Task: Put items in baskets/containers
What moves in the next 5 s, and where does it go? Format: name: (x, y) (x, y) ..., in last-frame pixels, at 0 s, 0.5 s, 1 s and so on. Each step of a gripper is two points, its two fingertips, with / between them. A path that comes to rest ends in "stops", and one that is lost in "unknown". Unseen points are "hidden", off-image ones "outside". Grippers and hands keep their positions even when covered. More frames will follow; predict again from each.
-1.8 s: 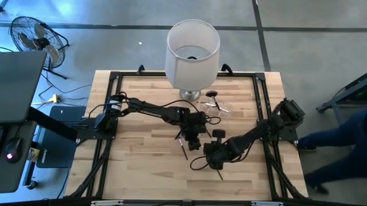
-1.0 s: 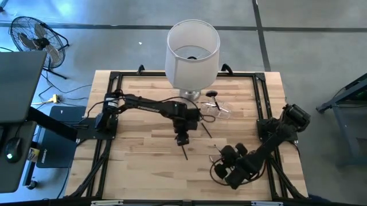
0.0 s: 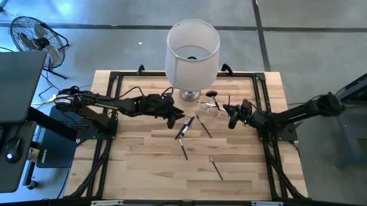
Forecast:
robot's left gripper: (184, 112)/(186, 115) (183, 108)/(185, 111) (183, 108)/(185, 111) (183, 108)/(185, 111) (183, 108)/(185, 111) (181, 107)/(183, 110) (177, 118)/(179, 122) (177, 128)/(179, 132) (187, 129)/(190, 132) (183, 131)/(187, 134) (183, 135)/(186, 137)
robot's right gripper: (223, 105)/(223, 105) (222, 98)/(223, 97) (221, 100)/(222, 99) (223, 91)/(225, 89) (215, 104)/(216, 101) (216, 115)/(217, 113) (224, 121)/(224, 121) (228, 124)/(228, 124) (230, 132)/(230, 132) stops

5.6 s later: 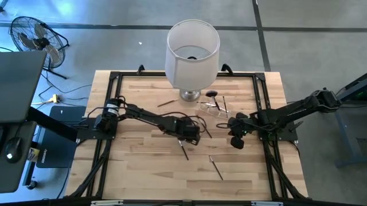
slim black makeup brush: (169, 102) (163, 92) (160, 88) stops
robot's left gripper: (187, 135)/(191, 137) (192, 139)/(196, 140) (193, 139)/(198, 140) (201, 133)/(205, 134) (199, 140)/(203, 141) (189, 140)/(193, 141) (187, 139)/(191, 141) (191, 135)/(196, 136) (191, 133)/(196, 134) (191, 135)/(196, 136) (186, 132)/(190, 133)

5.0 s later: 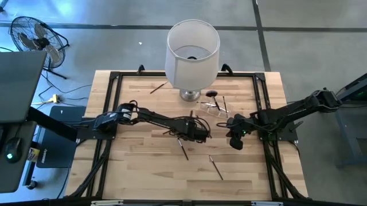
thicker black and silver makeup brush: (189, 122) (190, 123) (189, 132) (188, 133) stops
black makeup brush with silver ferrule: (183, 149) (183, 149) (180, 154) stops
robot's left gripper: (186, 132)/(190, 133) (183, 134)/(183, 134) (180, 143)/(180, 143) (177, 142)/(177, 142) (169, 143)/(169, 143) (177, 143)/(177, 144) (184, 142)/(186, 145) (184, 137)/(187, 140) (180, 135)/(185, 140) (181, 139)/(185, 144) (182, 145)/(183, 146)
robot's right gripper: (226, 136)/(226, 136) (226, 136)/(226, 136) (223, 136)/(223, 136) (224, 140)/(224, 140) (221, 143)/(221, 143) (218, 138)/(218, 138) stops

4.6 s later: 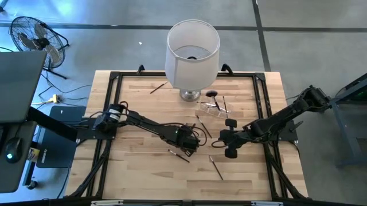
thicker black and silver makeup brush: (188, 133) (189, 136) (190, 138) (196, 138) (202, 138) (205, 138) (209, 138) (214, 132) (215, 118) (215, 103) (212, 100)
robot's left gripper: (181, 139)/(186, 143) (183, 146)/(183, 146) (182, 152)/(182, 152) (195, 151)/(195, 151) (203, 151)/(203, 151) (204, 151)/(204, 151) (204, 147)/(205, 149) (182, 116)/(184, 119) (161, 111)/(162, 113) (153, 108)/(154, 110) (154, 108)/(155, 109)
robot's right gripper: (218, 140)/(218, 139) (218, 139)/(218, 139) (214, 137)/(214, 135) (209, 142)/(207, 136) (207, 141)/(206, 137) (207, 139)/(207, 138) (209, 138)/(208, 137) (211, 137)/(211, 136) (206, 126)/(206, 125) (211, 104)/(212, 103) (204, 89)/(205, 89)

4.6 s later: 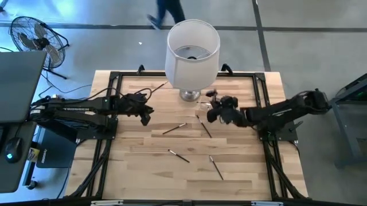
thicker black and silver makeup brush: (215, 100) (211, 100) (207, 99) (204, 99) stops
robot's left gripper: (153, 108)/(154, 110) (154, 108)/(155, 109) (154, 107)/(155, 109) (154, 107)/(155, 108) (154, 106)/(155, 108) (153, 105)/(155, 106) (153, 104)/(157, 109) (155, 99)/(159, 104) (150, 87)/(155, 90) (153, 83)/(157, 86) (155, 83)/(159, 86)
robot's right gripper: (211, 101)/(212, 100) (202, 89)/(203, 88) (201, 90)/(202, 89) (200, 91)/(202, 88) (205, 93)/(208, 90) (220, 99)/(220, 99) (225, 116)/(225, 116) (234, 130)/(234, 130) (234, 128)/(234, 128) stops

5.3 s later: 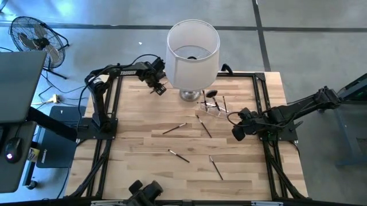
slim black makeup brush: (159, 88) (159, 96) (162, 111) (168, 128) (174, 135) (178, 135) (181, 137) (184, 137) stops
slim black makeup brush: (175, 128) (175, 128) (175, 128) (179, 138) (179, 149) (177, 154) stops
robot's left gripper: (156, 87)/(159, 90) (156, 98)/(156, 98) (156, 113)/(156, 113) (162, 133)/(162, 133) (172, 136)/(172, 136) (176, 135)/(176, 135) (177, 138)/(177, 138) (181, 137)/(181, 137) stops
robot's right gripper: (234, 126)/(234, 126) (231, 124)/(231, 124) (223, 136)/(223, 136) (213, 146)/(213, 146) (199, 133)/(199, 133) (194, 138)/(194, 134) (192, 137)/(192, 132) (196, 138)/(196, 137) (198, 137)/(198, 137) (195, 135)/(195, 135) (193, 134)/(193, 133)

